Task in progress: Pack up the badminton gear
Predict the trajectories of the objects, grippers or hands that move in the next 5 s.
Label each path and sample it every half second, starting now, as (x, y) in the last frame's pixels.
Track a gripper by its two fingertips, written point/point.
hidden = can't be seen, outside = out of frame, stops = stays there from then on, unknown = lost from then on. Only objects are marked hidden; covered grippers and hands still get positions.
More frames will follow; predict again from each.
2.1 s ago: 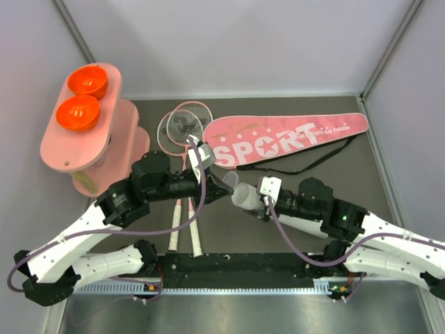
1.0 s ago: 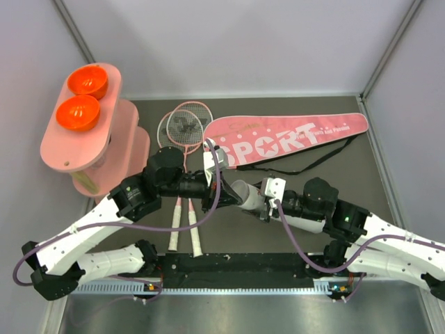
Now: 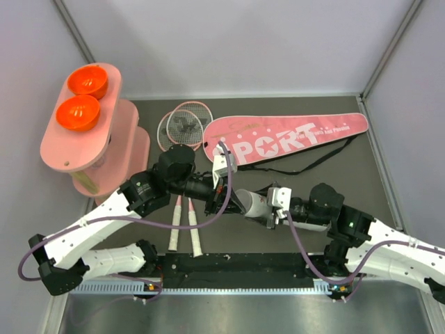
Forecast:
white shuttlecock tube: (284, 212) (284, 212) (285, 211) (286, 211) (288, 213) (290, 216) stops
clear round tube lid: (243, 201) (243, 204) (245, 203) (246, 203) (247, 208) (249, 215) (247, 223) (247, 226) (247, 228) (247, 228) (246, 223)
robot's left gripper: (246, 212)/(246, 212) (247, 213)/(247, 213) (250, 214)/(250, 214) (250, 213)/(250, 213) (252, 220)/(252, 220) (253, 228)/(253, 228) (253, 234)/(253, 234) (254, 238)/(254, 238) (254, 238)/(254, 240) (254, 238)/(252, 243) (255, 235)/(252, 244)
robot's right gripper: (246, 214)/(249, 193) (246, 216)/(248, 195) (245, 214)/(248, 193) (247, 214)/(250, 193) (248, 219)/(250, 197) (249, 225)/(250, 203) (250, 231)/(249, 209) (250, 234)/(248, 212) (249, 235)/(246, 213) stops

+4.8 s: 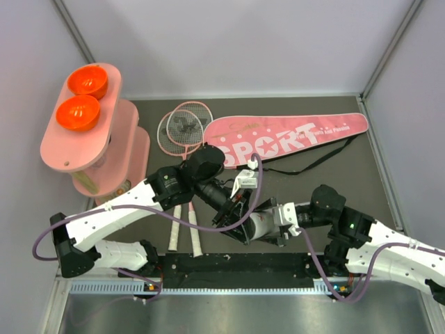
white shuttlecock tube: (289, 219) (285, 214) (290, 208) (305, 190) (327, 205) (326, 211) (325, 216) stops
clear round tube lid: (247, 228) (245, 211) (252, 182) (302, 138) hidden hidden hidden hidden hidden hidden hidden
robot's left gripper: (255, 237)/(252, 244) (246, 196)/(252, 214) (197, 154)/(218, 166) (200, 174)/(217, 185) (201, 192)/(214, 204) (192, 197)/(204, 209) (194, 199)/(205, 211) (199, 195)/(212, 208) (214, 186)/(229, 196) (240, 178)/(254, 185) (241, 177)/(255, 184)
robot's right gripper: (247, 236)/(244, 214) (248, 218)/(251, 197) (251, 201)/(259, 184) (290, 134)/(304, 134) (350, 173)/(359, 186) (366, 201)/(370, 217) (363, 206)/(367, 231) (370, 171)/(388, 193) (289, 141)/(302, 150) (299, 158)/(313, 167) (307, 165)/(313, 171)

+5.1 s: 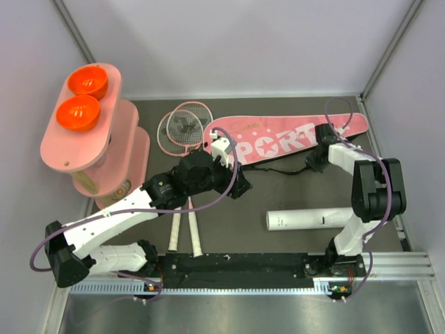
pink racket bag: (280, 138) (273, 140) (264, 141) (262, 141) (259, 139) (257, 136) (256, 136) (256, 133) (258, 132) (265, 141) (267, 144)
robot's left gripper: (238, 178)/(252, 185) (234, 170)/(250, 179) (247, 152)/(263, 163) (257, 148)/(270, 159) (238, 155)/(254, 159) (250, 171)/(260, 168) (256, 165)/(263, 159) (259, 153)/(264, 148) (259, 157)/(266, 152) (261, 146)/(273, 139) (253, 162)/(263, 150)
robot's right gripper: (310, 167)/(310, 168) (295, 156)/(295, 156) (289, 145)/(289, 145) (286, 139)/(286, 139) (285, 134)/(285, 134) (285, 127)/(285, 127) (285, 125)/(285, 125) (285, 125)/(285, 125) (285, 124)/(285, 124) (284, 135)/(284, 135) (282, 138)/(290, 143)

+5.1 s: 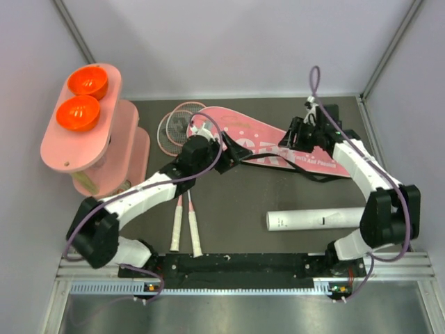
pink racket bag: (267, 144) (267, 144) (267, 144) (267, 144) (267, 144) (267, 144) (265, 141) (267, 142) (274, 150) stops
robot's left gripper: (240, 161)/(251, 152) (223, 173)/(236, 169) (222, 176)/(235, 173) (231, 170)/(243, 158) (240, 168)/(248, 152) (237, 179)/(244, 164) (252, 162)/(255, 143) (262, 138)/(264, 119) (263, 144)/(267, 126) (258, 144)/(265, 127) (265, 138)/(267, 132)
robot's right gripper: (280, 145)/(290, 147) (276, 157)/(283, 152) (278, 159)/(278, 159) (273, 148)/(273, 148) (268, 156)/(278, 149) (272, 156)/(272, 155) (271, 145)/(271, 145) stops

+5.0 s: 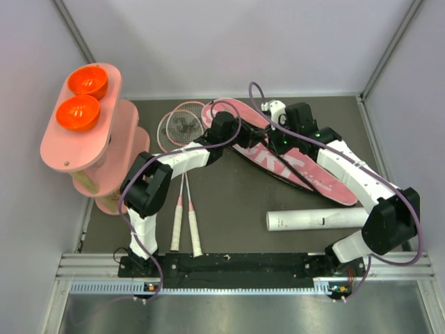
pink racket bag: (276, 150) (277, 141) (271, 141) (265, 144) (263, 149) (263, 146) (259, 141) (257, 141) (256, 143) (252, 143) (251, 146)
robot's left gripper: (266, 135)/(267, 131) (270, 108)/(270, 108) (270, 99)/(270, 99) (270, 95)/(270, 95) (269, 96)/(269, 96) (272, 89)/(272, 89) (269, 78)/(269, 78) (262, 74)/(262, 74) (263, 82)/(263, 82) stops
robot's right gripper: (269, 147)/(271, 146) (272, 134)/(292, 131) (291, 116)/(305, 119) (271, 131)/(278, 132) (252, 137)/(257, 136) (258, 137)/(266, 138) (249, 131)/(257, 133) (230, 135)/(237, 137) (251, 127)/(260, 131) (262, 124)/(271, 124) (253, 130)/(261, 127)

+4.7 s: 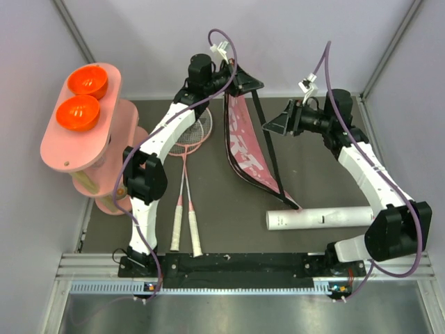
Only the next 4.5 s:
pink racket bag: (252, 146) (250, 147) (248, 145) (244, 144) (258, 145) (253, 141) (243, 143) (237, 145) (238, 147) (242, 150)
robot's left gripper: (263, 84)/(263, 84) (263, 85)/(263, 85) (263, 82)/(263, 82) (246, 97)/(256, 91) (245, 110)/(255, 104) (253, 104)/(253, 104) (244, 81)/(244, 81) (246, 87)/(246, 87) (249, 96)/(249, 96) (254, 98)/(254, 98)
robot's right gripper: (263, 126)/(271, 125) (248, 130)/(252, 130) (248, 121)/(248, 121) (246, 111)/(246, 111) (241, 113)/(241, 113) (239, 126)/(244, 127) (269, 124)/(274, 126) (237, 159)/(247, 164) (230, 122)/(242, 127) (221, 111)/(236, 116)

